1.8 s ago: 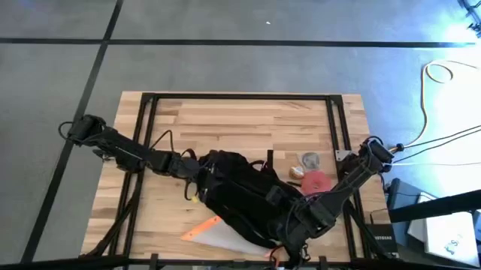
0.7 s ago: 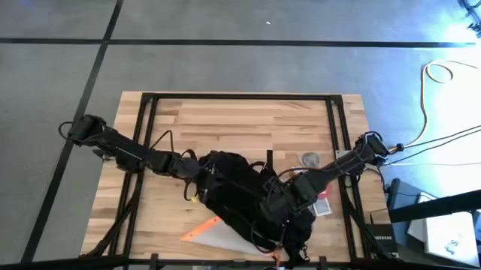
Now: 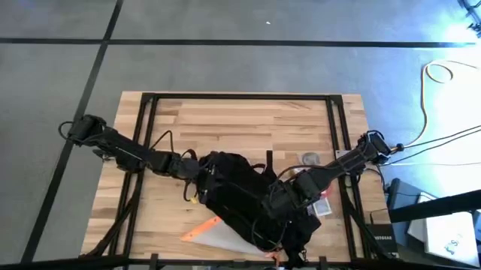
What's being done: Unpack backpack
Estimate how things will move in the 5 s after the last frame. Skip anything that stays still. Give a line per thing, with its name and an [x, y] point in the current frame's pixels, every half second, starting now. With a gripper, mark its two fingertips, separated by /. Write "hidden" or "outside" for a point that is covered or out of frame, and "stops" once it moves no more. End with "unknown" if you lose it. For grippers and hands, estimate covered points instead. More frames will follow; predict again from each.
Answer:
left gripper: [232, 183]/[231, 186] [232, 182]/[232, 185] [232, 184]/[232, 187] [232, 185]/[232, 188] [232, 185]/[232, 188] [231, 184]/[229, 192] [230, 182]/[226, 195] [228, 180]/[223, 199] [233, 187]/[226, 207] [246, 185]/[240, 204] [252, 186]/[247, 199]
right gripper: [262, 217]/[259, 212] [262, 221]/[260, 218] [255, 216]/[253, 213] [246, 210]/[244, 207] [240, 208]/[238, 205] [241, 208]/[239, 205] [242, 208]/[241, 205] [243, 208]/[242, 205] [243, 208]/[242, 205] [246, 211]/[244, 208] [246, 211]/[245, 208]

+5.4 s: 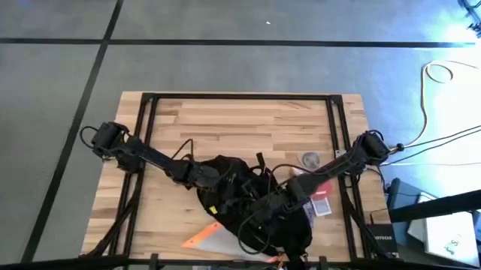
black backpack with white lettering: [256, 205] [255, 202] [248, 169] [242, 135] [241, 147] [240, 156] [239, 158] stops
triangular mesh pouch with orange trim: [232, 239] [232, 239] [234, 224] [236, 208] stops
black pen: hidden hidden hidden [292, 240] [301, 233] [307, 229] stops
small brown wrapped item: [296, 173] [296, 173] [301, 163] [306, 154] [306, 147] [307, 143] stops
round gray container: [310, 160] [310, 160] [315, 157] [319, 154] [322, 153] stops
left gripper: [251, 190]/[250, 194] [253, 187]/[251, 190] [249, 159]/[248, 162] [245, 130]/[245, 133] [245, 152]/[245, 155] [245, 167]/[245, 170] [244, 173]/[244, 176] stops
right gripper: [246, 211]/[244, 208] [246, 210]/[244, 207] [246, 175]/[245, 173] [247, 141]/[247, 138] [239, 164]/[240, 161] [235, 186]/[240, 178] [234, 200]/[245, 182] [230, 188]/[237, 171] [231, 187]/[239, 172] [234, 184]/[240, 174] [232, 181]/[234, 177]

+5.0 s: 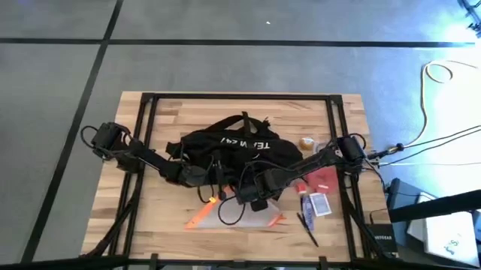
black backpack with white lettering: [236, 156] [234, 153] [233, 151] [231, 151] [231, 154] [230, 157] [228, 158] stops
left gripper: [243, 173]/[243, 175] [243, 172]/[243, 175] [243, 171]/[243, 174] [243, 173]/[243, 176] [243, 177]/[243, 180] [242, 181]/[242, 184] [242, 183]/[242, 186] stops
right gripper: [232, 181]/[234, 177] [236, 179]/[239, 175] [240, 177]/[244, 174] [242, 178]/[248, 174] [243, 183]/[251, 176] [243, 188]/[254, 179] [242, 188]/[251, 180] [240, 187]/[247, 181] [238, 185]/[242, 182] [239, 189]/[250, 181] [239, 189]/[253, 179]

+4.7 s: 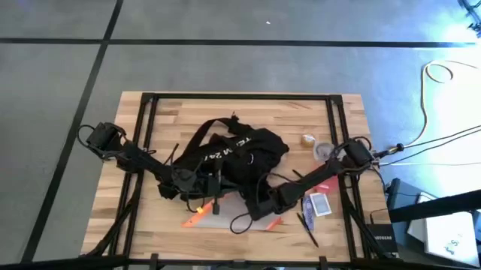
triangular mesh pouch with orange trim: [234, 210] [234, 210] [234, 211] [232, 217] [235, 219] stops
right gripper: [240, 191]/[255, 180] [238, 188]/[252, 178] [234, 185]/[239, 180] [228, 184]/[231, 181] [229, 186]/[233, 180] [230, 187]/[237, 175] [229, 187]/[236, 176] [230, 184]/[233, 179] [229, 183]/[232, 180] [230, 183]/[233, 179] [238, 190]/[247, 181]

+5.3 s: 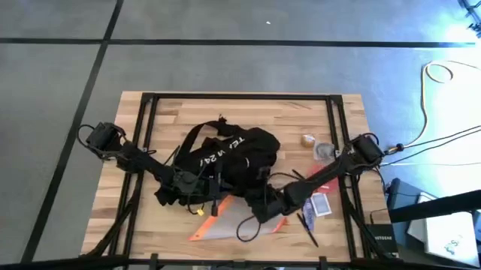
right gripper: [243, 195]/[256, 181] [239, 192]/[250, 179] [235, 190]/[243, 177] [231, 187]/[237, 175] [236, 184]/[245, 170] [234, 189]/[253, 170] [232, 190]/[253, 172] [233, 186]/[247, 174] [234, 186]/[244, 176] [234, 185]/[239, 179] [228, 186]/[231, 182]

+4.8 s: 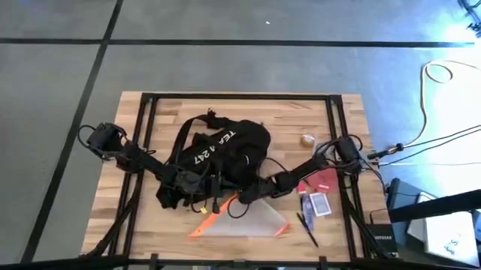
black backpack with white lettering: [216, 160] [210, 168] [210, 171] [211, 174] [212, 177] [209, 181] [209, 181] [206, 177] stops
left gripper: [241, 185]/[241, 188] [240, 189]/[240, 192] [238, 194]/[237, 197] [235, 198]/[234, 201] [235, 199]/[234, 202] [235, 201]/[234, 204] [235, 202]/[234, 205] [234, 202]/[233, 205] stops
right gripper: [234, 184]/[237, 180] [228, 187]/[231, 184] [233, 188]/[236, 184] [234, 190]/[237, 186] [234, 194]/[237, 189] [232, 196]/[234, 191] [238, 197]/[250, 180] [241, 197]/[259, 174] [237, 191]/[256, 173] [240, 185]/[255, 174] [243, 181]/[252, 175]

